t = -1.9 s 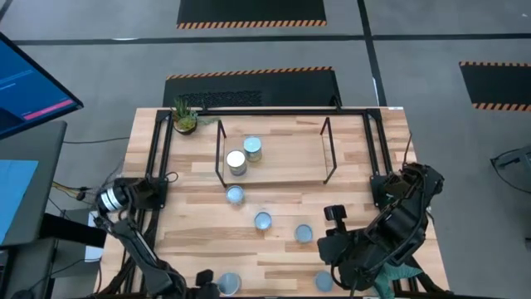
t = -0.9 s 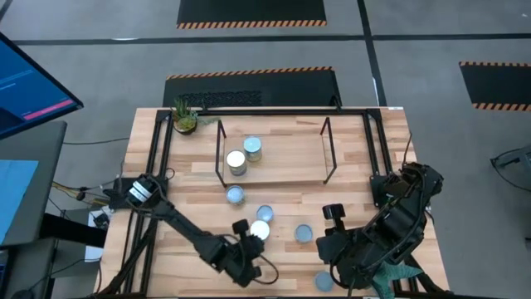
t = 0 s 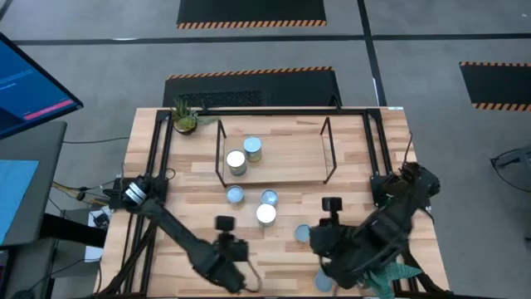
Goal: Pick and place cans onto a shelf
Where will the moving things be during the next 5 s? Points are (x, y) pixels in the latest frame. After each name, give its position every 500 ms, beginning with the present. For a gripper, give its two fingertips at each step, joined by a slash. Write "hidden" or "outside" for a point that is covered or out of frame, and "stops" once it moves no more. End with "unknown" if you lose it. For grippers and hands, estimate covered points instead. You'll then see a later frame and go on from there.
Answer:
green-labelled can: (253, 149) (253, 149) (253, 149) (253, 149) (253, 149) (251, 149) (246, 149) (238, 147) stops
robot's left gripper: (232, 238)/(232, 238) (212, 241)/(212, 241) (210, 223)/(210, 223) (207, 202)/(207, 202) (206, 204)/(206, 204) (207, 205)/(207, 205) stops
robot's right gripper: (310, 234)/(310, 228) (306, 208)/(307, 203) (283, 192)/(283, 188) (277, 159)/(277, 155) (270, 144)/(270, 140) (266, 150)/(265, 146) (254, 148)/(254, 144) (254, 147)/(254, 143) (259, 143)/(259, 140) (269, 150)/(269, 147) (286, 163)/(287, 159)

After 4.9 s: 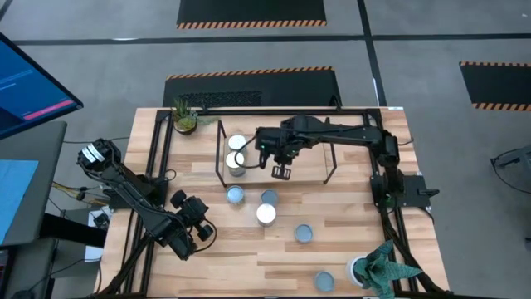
large silver can: (266, 216) (266, 216) (266, 216) (266, 216) (266, 216) (266, 216) (266, 216) (266, 216) (266, 211) (264, 198) (261, 182)
robot's right gripper: (280, 159)/(281, 155) (288, 179)/(289, 175) (275, 202)/(275, 198) (267, 207)/(267, 202) (266, 198)/(265, 191) (265, 201)/(264, 190) (267, 206)/(266, 195) (268, 206)/(268, 201) (269, 208)/(269, 207) (264, 186)/(264, 185) (261, 150)/(261, 149)

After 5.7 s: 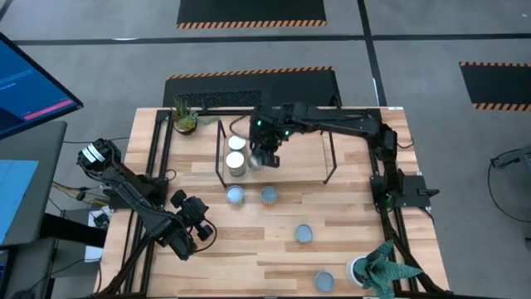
robot's right gripper: (258, 149)/(258, 149) (260, 155)/(260, 154) (261, 155)/(261, 153) (259, 152)/(259, 148) (279, 159)/(279, 155) (273, 166)/(274, 162) (267, 165)/(267, 161) (275, 166)/(275, 162) (284, 179)/(285, 175) (285, 213)/(285, 208) (293, 234)/(292, 229)

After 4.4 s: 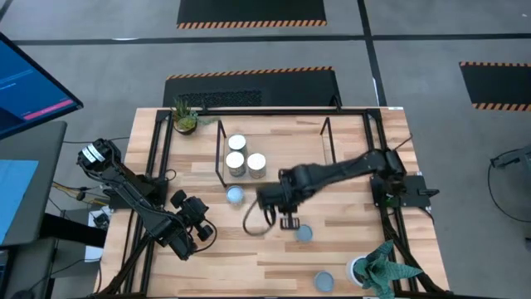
robot's right gripper: (283, 206)/(283, 201) (293, 231)/(292, 226) (289, 233)/(289, 229) (274, 213)/(272, 209) (257, 191)/(256, 187) (255, 185)/(254, 182) (255, 185)/(254, 182) (255, 177)/(254, 174) (262, 194)/(262, 190) (265, 204)/(265, 200) (268, 205)/(268, 199)

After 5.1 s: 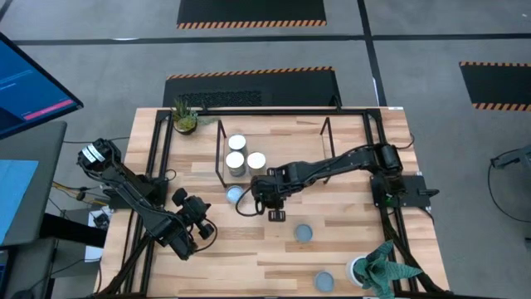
robot's right gripper: (267, 205)/(267, 198) (268, 207)/(268, 198) (268, 207)/(268, 199) (267, 204)/(267, 196) (268, 206)/(268, 198) (268, 206)/(267, 197) (271, 206)/(271, 198) (269, 203)/(270, 201) (275, 206)/(275, 206) (287, 199)/(287, 198) (288, 182)/(288, 181)

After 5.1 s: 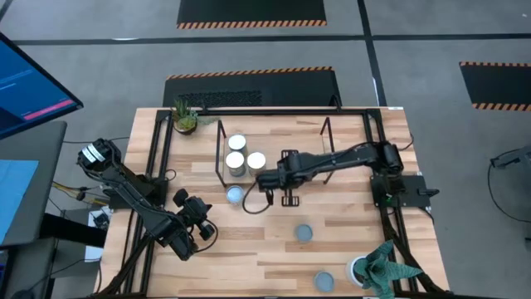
robot's right gripper: (288, 178)/(288, 178) (287, 164)/(287, 163) (285, 159)/(286, 157) (283, 159)/(283, 156) (283, 161)/(284, 154) (294, 161)/(295, 154) (316, 157)/(317, 150) (307, 159)/(308, 153) (297, 162)/(297, 157) (287, 151)/(288, 145) (290, 173)/(290, 168)

